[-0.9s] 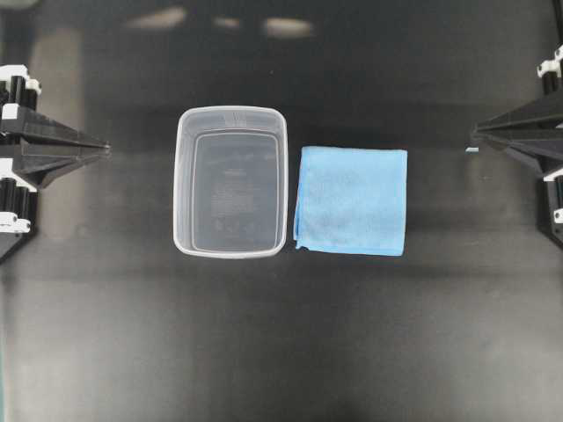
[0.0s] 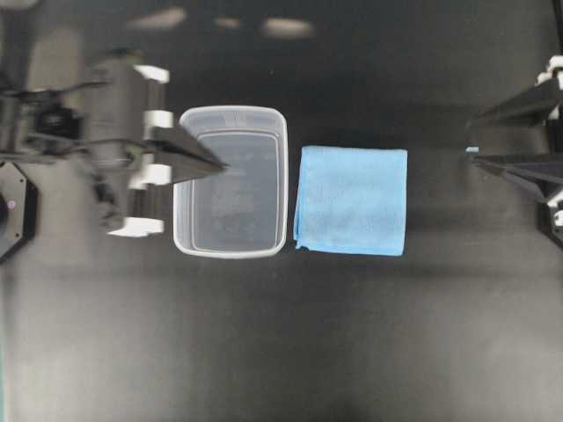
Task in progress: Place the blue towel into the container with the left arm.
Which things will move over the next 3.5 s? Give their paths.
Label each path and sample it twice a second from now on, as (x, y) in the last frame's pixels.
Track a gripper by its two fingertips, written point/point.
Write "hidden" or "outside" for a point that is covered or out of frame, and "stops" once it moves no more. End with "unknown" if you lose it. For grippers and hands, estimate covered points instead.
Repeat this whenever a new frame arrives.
blue towel: (352, 201) (352, 201) (352, 201) (351, 203) (350, 205) (311, 194) (272, 182) (249, 176)
left gripper: (226, 164)/(225, 169) (278, 164)/(276, 193) (330, 164)/(326, 217) (339, 175)/(336, 216) (337, 187)/(335, 210) (289, 176)/(288, 194) (242, 165)/(240, 178) (214, 159)/(212, 169)
right gripper: (469, 122)/(472, 160) (484, 113)/(488, 160) (500, 104)/(505, 160) (503, 101)/(508, 158) (503, 98)/(508, 156) (504, 98)/(510, 155) stops

